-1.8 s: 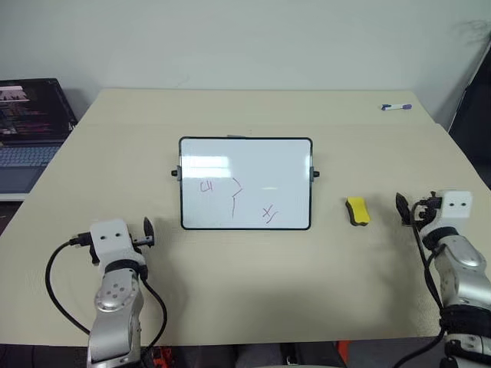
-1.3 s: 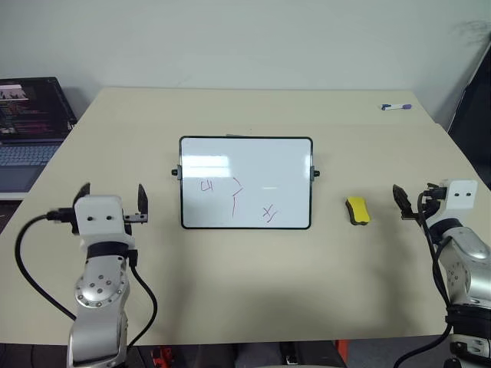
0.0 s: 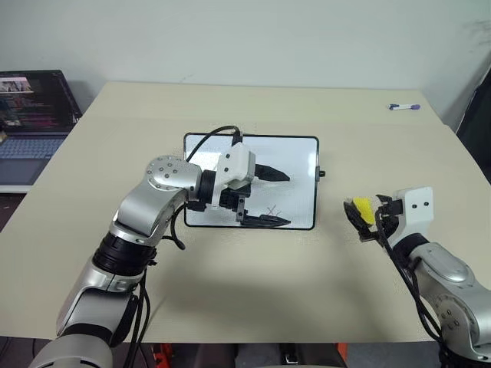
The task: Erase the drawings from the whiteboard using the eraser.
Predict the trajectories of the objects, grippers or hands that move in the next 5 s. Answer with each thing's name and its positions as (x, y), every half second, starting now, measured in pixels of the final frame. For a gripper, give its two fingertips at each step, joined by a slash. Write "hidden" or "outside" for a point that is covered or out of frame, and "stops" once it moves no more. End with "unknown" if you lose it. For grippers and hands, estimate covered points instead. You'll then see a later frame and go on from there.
yellow and black eraser: (359, 211) (359, 211) (358, 206) (333, 201) (293, 203) (278, 205) (281, 202) (278, 207) (265, 213) (286, 225) (279, 216)
left gripper: (290, 179)/(292, 222) (294, 187)/(292, 231) (285, 189)/(286, 230) (242, 213)/(251, 249) (221, 229)/(233, 265) (221, 228)/(232, 263) (217, 225)/(228, 259) (217, 225)/(227, 258) (214, 221)/(227, 252) (174, 218)/(199, 238) (176, 215)/(201, 235)
right gripper: (344, 201)/(376, 195) (347, 203)/(370, 199) (346, 197)/(366, 196) (322, 200)/(339, 193) (287, 209)/(291, 196) (276, 211)/(270, 196) (279, 207)/(271, 193) (278, 213)/(268, 198) (265, 220)/(260, 205) (275, 232)/(288, 217) (268, 223)/(280, 209)

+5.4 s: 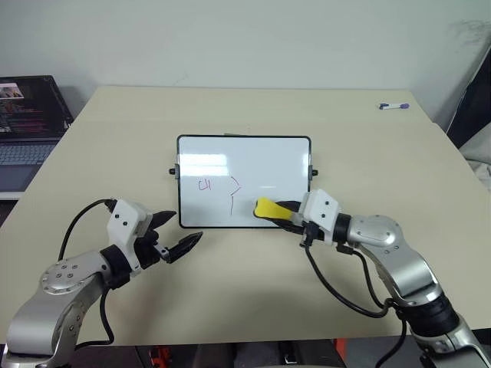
yellow and black eraser: (273, 210) (247, 182) (244, 186) (247, 199) (244, 188) (242, 198) (238, 209) (244, 212) (252, 205) (261, 199) (236, 184)
left gripper: (177, 212)/(203, 232) (178, 219)/(202, 240) (182, 220)/(205, 243) (185, 219)/(208, 242) (186, 227)/(207, 251) (186, 234)/(206, 259) (183, 234)/(203, 260) (175, 231)/(197, 255) (173, 216)/(198, 237) (172, 202)/(199, 220) (170, 206)/(197, 225)
right gripper: (263, 217)/(274, 202) (242, 189)/(245, 174) (242, 193)/(242, 179) (246, 206)/(245, 192) (244, 195)/(239, 181) (242, 205)/(232, 189) (239, 216)/(227, 200) (243, 218)/(237, 203) (248, 212)/(250, 198) (252, 205)/(264, 192) (231, 191)/(236, 176)

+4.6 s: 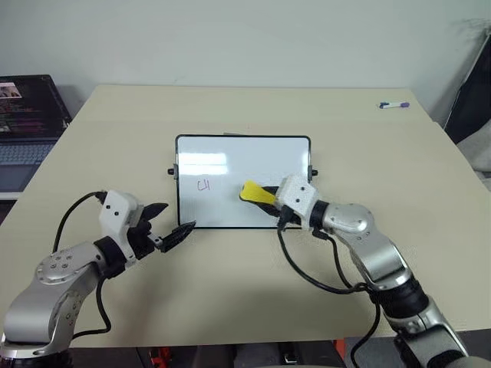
yellow and black eraser: (258, 195) (229, 180) (215, 189) (210, 193) (209, 189) (209, 186) (209, 175) (209, 178) (214, 194) (216, 200) (226, 202)
left gripper: (169, 204)/(196, 222) (170, 207)/(197, 226) (169, 209)/(196, 228) (170, 211)/(196, 228) (172, 211)/(198, 229) (173, 212)/(199, 230) (175, 212)/(201, 231) (177, 214)/(202, 233) (179, 217)/(203, 235) (180, 217)/(203, 236) (188, 214)/(211, 234)
right gripper: (249, 202)/(261, 187) (225, 187)/(227, 172) (215, 196)/(208, 181) (210, 201)/(207, 185) (209, 197)/(204, 181) (207, 193)/(201, 177) (205, 183)/(205, 168) (205, 186)/(208, 171) (207, 202)/(212, 187) (208, 209)/(214, 194) (217, 211)/(224, 195)

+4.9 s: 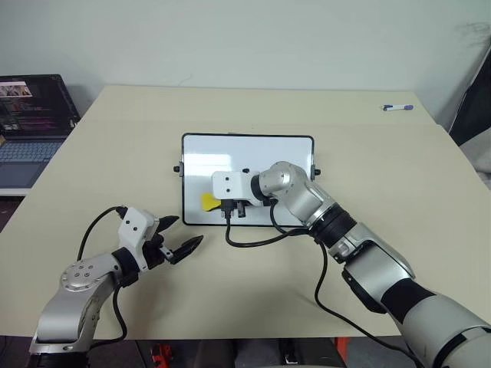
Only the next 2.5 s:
yellow and black eraser: (216, 202) (266, 204) (316, 206) (351, 208) (362, 213) (372, 218)
left gripper: (180, 217)/(203, 235) (220, 202)/(240, 227) (260, 188)/(277, 219) (273, 180)/(291, 212) (246, 181)/(269, 207) (219, 181)/(247, 201)
right gripper: (207, 211)/(213, 195) (256, 211)/(267, 198) (305, 211)/(320, 201) (332, 211)/(353, 202) (328, 215)/(353, 203) (324, 218)/(354, 204)

